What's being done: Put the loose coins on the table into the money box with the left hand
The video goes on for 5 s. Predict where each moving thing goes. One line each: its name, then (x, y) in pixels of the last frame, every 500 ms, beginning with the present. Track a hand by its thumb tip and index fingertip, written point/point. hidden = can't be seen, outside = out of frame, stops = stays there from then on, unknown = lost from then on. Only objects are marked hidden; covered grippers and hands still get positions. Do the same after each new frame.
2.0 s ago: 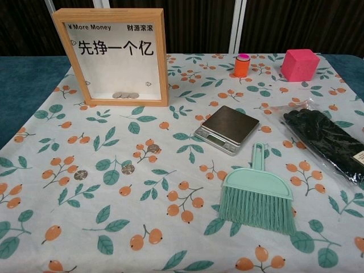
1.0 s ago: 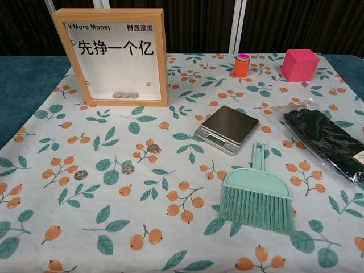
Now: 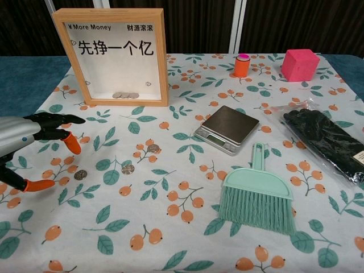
silver coin: (81, 175) (81, 175) (80, 175) (77, 177) (78, 176) (80, 171) (85, 165) (89, 160) (99, 150) (86, 84) (34, 2)
left robot hand: (54, 183)/(78, 152) (68, 180)/(86, 160) (71, 182)/(85, 169) (73, 181)/(83, 173) (74, 180)/(78, 175) (75, 173)/(78, 170) (80, 166)/(82, 164) (85, 160)/(87, 158) (95, 150)/(97, 148) (79, 81)/(81, 79) (26, 0)/(30, 0)

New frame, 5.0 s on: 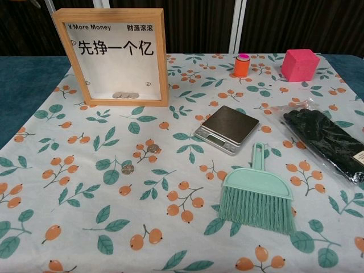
silver coin: (34, 2) hidden hidden hidden hidden hidden (96, 3) (97, 4) (100, 6) (111, 36) (131, 95)
left robot hand: (26, 0)/(30, 0) outside outside outside outside outside (90, 3)/(96, 2) (92, 5)/(97, 2) (96, 7)/(99, 3) (96, 5)/(102, 3) (93, 1)/(106, 3)

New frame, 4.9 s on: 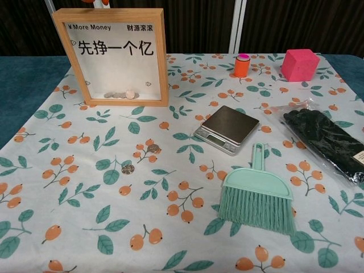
silver coin: (128, 169) (128, 169) (128, 169) (128, 169) (128, 169) (128, 169) (126, 169) (122, 170) (123, 164) (123, 160) (124, 157)
left robot hand: (93, 1)/(106, 3) outside (42, 52)/(58, 26) (98, 151)/(119, 125) (122, 172)/(138, 156) (122, 176)/(136, 163) (122, 176)/(130, 167) (125, 173)/(126, 169) (125, 168)/(126, 165) (125, 164)/(126, 160) (124, 161)/(126, 158)

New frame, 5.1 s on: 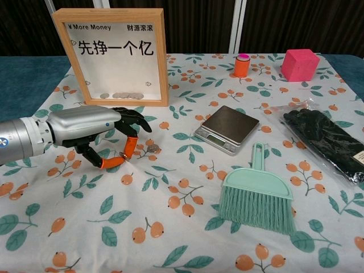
silver coin: (125, 157) (124, 156) (123, 159) (123, 159) (129, 151) (128, 149) (110, 149) (92, 119) hidden hidden hidden
left robot hand: (124, 160)/(126, 158) (124, 159)/(126, 157) (124, 162)/(126, 160) (125, 162)/(127, 160) (129, 154)/(132, 152) (128, 152)/(131, 150) (111, 152)/(114, 150) (94, 123)/(97, 121) outside outside outside

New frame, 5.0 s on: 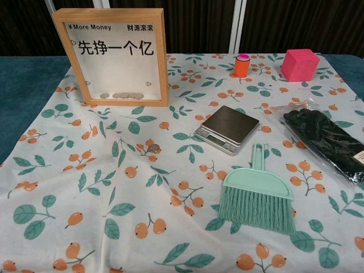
silver coin: hidden hidden hidden hidden (102, 1) (103, 4) (103, 6) (102, 7) (102, 9) (122, 95) (122, 95)
left robot hand: outside outside outside outside (100, 2)/(103, 2) (102, 6)/(106, 4) (102, 8)/(105, 5) (101, 10)/(105, 6) (102, 10)/(105, 7) (88, 0)/(105, 4) outside

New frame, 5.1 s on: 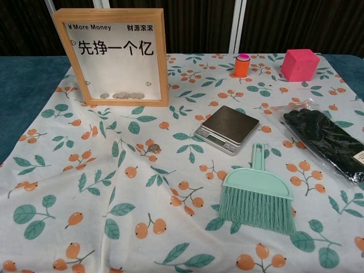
left robot hand: outside (98, 88)/(103, 69) (123, 128)/(132, 107) (124, 143)/(134, 123) (107, 150)/(118, 130) (105, 140)/(116, 119) (122, 129)/(133, 105) (138, 144)/(152, 118) (139, 155)/(150, 135) (142, 152)/(153, 132) (142, 148)/(156, 125)

